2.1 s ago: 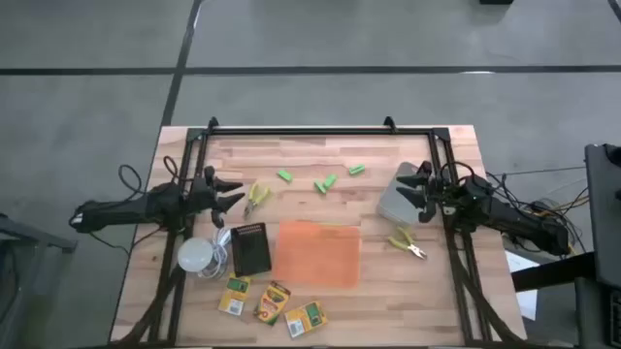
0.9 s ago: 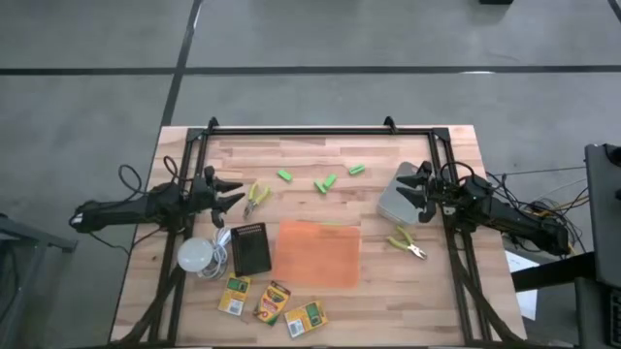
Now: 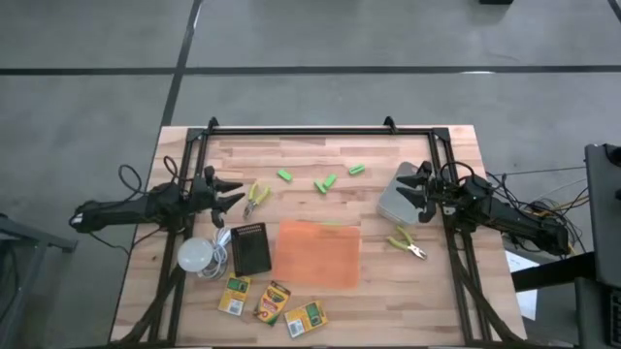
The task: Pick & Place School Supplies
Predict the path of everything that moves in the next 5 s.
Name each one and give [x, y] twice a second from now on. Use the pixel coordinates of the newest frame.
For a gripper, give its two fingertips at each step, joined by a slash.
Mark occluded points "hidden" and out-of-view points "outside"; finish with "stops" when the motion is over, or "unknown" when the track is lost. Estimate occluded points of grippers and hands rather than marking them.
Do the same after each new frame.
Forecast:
robot's left gripper: [244, 186]/[245, 194] [244, 186]/[245, 195] [244, 187]/[246, 196] [233, 173]/[236, 182] [242, 168]/[246, 181] [244, 198]/[244, 211] [232, 234]/[226, 248] [239, 209]/[242, 222] [240, 188]/[247, 196] [243, 181]/[253, 186] [250, 182]/[260, 187]

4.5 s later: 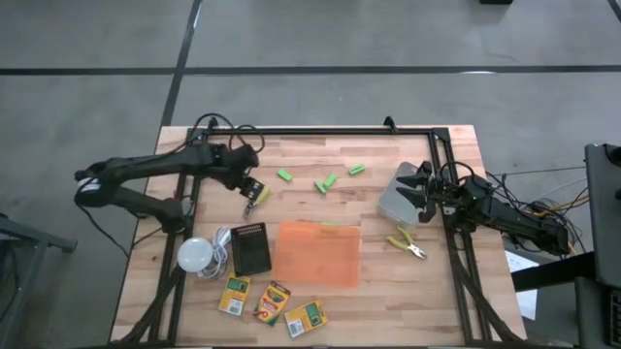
green-handled needle-nose pliers: [255, 199] [255, 199] [255, 200] [255, 200] [254, 201] [263, 195] [289, 174] [302, 171] [315, 168] [323, 167] [321, 169]
robot's left gripper: [243, 181]/[253, 186] [250, 182]/[260, 187] [251, 184]/[261, 189] [254, 189]/[262, 193] [257, 190]/[259, 191] [264, 187]/[266, 188] [295, 162]/[297, 163] [322, 157]/[322, 160] stops
robot's right gripper: [396, 188]/[395, 180] [396, 188]/[395, 180] [396, 188]/[396, 180] [396, 188]/[396, 180] [396, 188]/[396, 180] [396, 188]/[396, 180] [396, 188]/[395, 180] [396, 188]/[396, 180] [396, 188]/[396, 180] [401, 176]/[402, 169] [405, 170]/[404, 163]

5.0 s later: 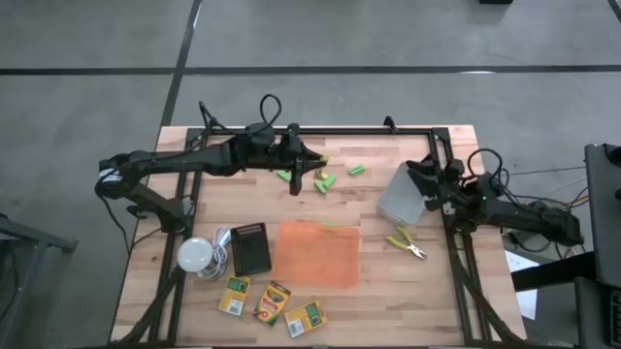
green-handled needle-nose pliers: [321, 169] [319, 165] [317, 162] [316, 161] [316, 162] [316, 163] [317, 163] [315, 159] [317, 156] [338, 155] [358, 158]
robot's left gripper: [322, 153]/[322, 157] [320, 149]/[321, 153] [317, 147]/[317, 151] [316, 146]/[317, 150] [316, 147]/[317, 151] [316, 146]/[317, 150] [315, 140]/[317, 150] [312, 128]/[316, 140] [309, 130]/[312, 143] [303, 126]/[307, 138] [292, 130]/[296, 142]
robot's right gripper: [405, 170]/[404, 163] [369, 174]/[369, 163] [327, 173]/[327, 162] [315, 176]/[315, 166] [315, 171]/[315, 169] [315, 171]/[315, 169] [315, 171]/[315, 170] [315, 169]/[316, 168] [316, 168]/[317, 166] [318, 165]/[318, 163] [358, 150]/[359, 149]

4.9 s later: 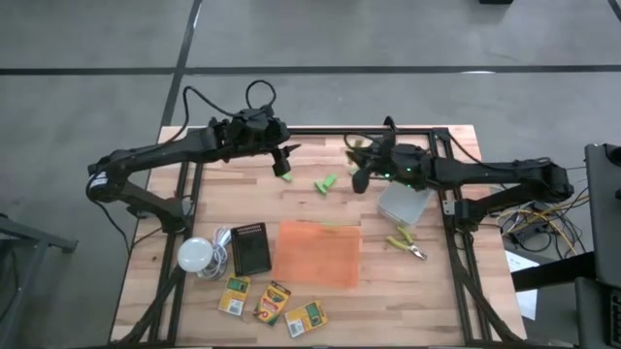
green-handled needle-nose pliers: [354, 155] [375, 171] [396, 187] [413, 201] [412, 206] [409, 209] stops
robot's right gripper: [348, 151]/[348, 150] [390, 153]/[391, 153] [396, 183]/[398, 183] [397, 194]/[399, 194] [402, 201]/[403, 200] [399, 199]/[405, 199] [390, 185]/[397, 183] [371, 194]/[376, 191] [378, 229]/[381, 225] [388, 252]/[391, 247] [398, 255]/[401, 250]

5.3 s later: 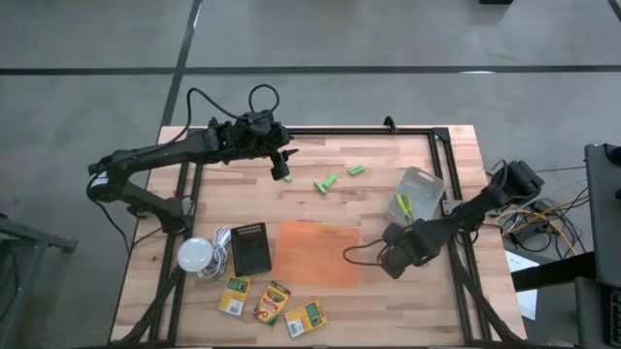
green-handled needle-nose pliers: [405, 207] [405, 207] [408, 201] [407, 201] [406, 201] [405, 196] [403, 192] stops
green-handled combination pliers: [409, 250] [409, 250] [413, 248] [413, 248] [413, 248] [412, 248] [411, 248] [409, 248] hidden [404, 181] [403, 183]
gray plastic bin: [415, 198] [416, 198] [419, 191] [418, 192] [417, 192] [415, 188] [413, 184] stops
robot's right gripper: [399, 253]/[402, 248] [396, 251]/[399, 248] [398, 247]/[401, 244] [400, 242]/[404, 239] [402, 243]/[405, 240] [398, 249]/[400, 247] [397, 249]/[398, 248] [388, 248]/[388, 248] [382, 204]/[383, 204] [402, 169]/[403, 169] [397, 166]/[398, 167]

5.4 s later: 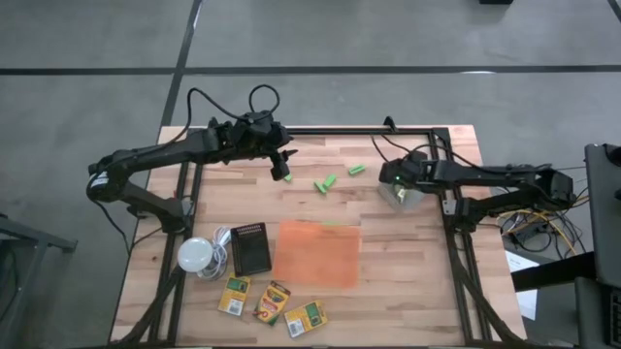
robot's left gripper: [290, 135]/[295, 146] [291, 135]/[295, 146] [291, 135]/[295, 146] [291, 135]/[295, 146] [289, 136]/[293, 148] [286, 143]/[288, 155] [289, 136]/[290, 148] [271, 127]/[270, 139] [265, 137]/[264, 149] [255, 154]/[255, 164] [248, 174]/[246, 182]
robot's right gripper: [399, 175]/[399, 175] [398, 181]/[402, 182] [396, 176]/[403, 178] [373, 146]/[378, 146] [355, 156]/[358, 153] [338, 155]/[340, 152] [317, 163]/[320, 159] [306, 166]/[308, 163] [304, 174]/[305, 172] stops

